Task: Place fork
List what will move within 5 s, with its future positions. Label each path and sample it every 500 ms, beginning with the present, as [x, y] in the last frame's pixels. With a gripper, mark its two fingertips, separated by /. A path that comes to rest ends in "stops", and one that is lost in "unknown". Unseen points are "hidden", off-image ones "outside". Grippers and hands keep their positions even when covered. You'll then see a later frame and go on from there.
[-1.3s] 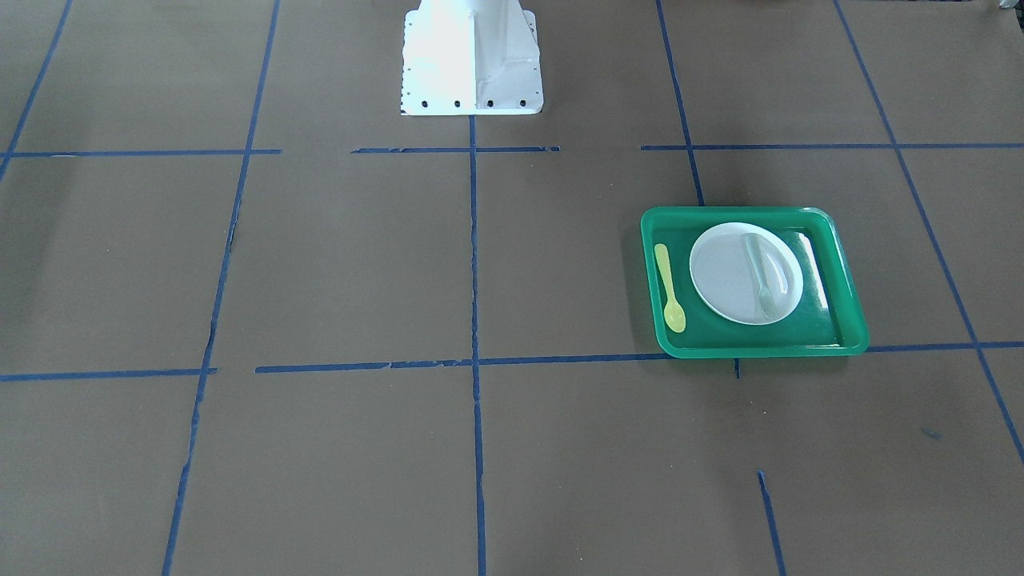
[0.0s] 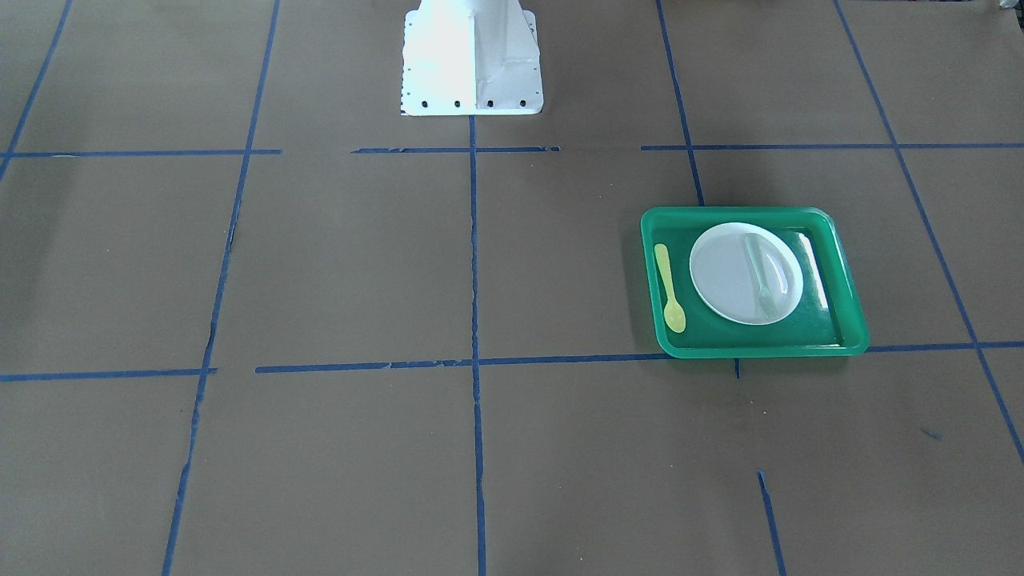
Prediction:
pale translucent plastic fork: [760, 272] [760, 272] [760, 272] [760, 272] [760, 272] [760, 272] [770, 275] [801, 281] [837, 280] stops
robot's left gripper: outside [951, 254]/[890, 247] [831, 271]/[778, 266] [806, 272]/[757, 269] [783, 273]/[739, 271] [775, 276]/[738, 274] [761, 275]/[752, 275] [805, 278]/[796, 277] [835, 277]/[826, 277] stops

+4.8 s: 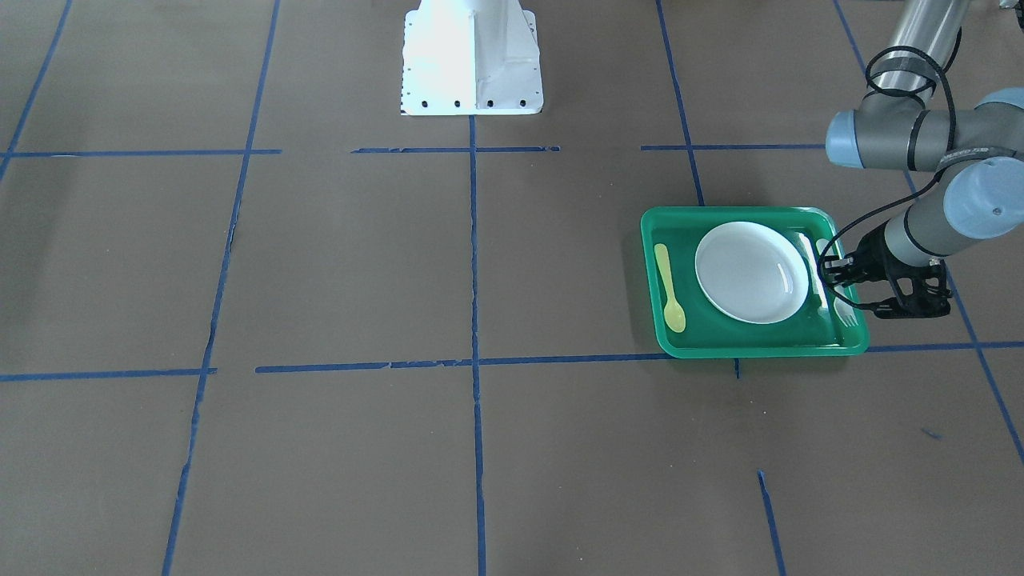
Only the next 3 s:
robot's left gripper: [835, 283]/[827, 283] [847, 283]/[815, 283] [940, 287]/[887, 282] outside outside outside outside

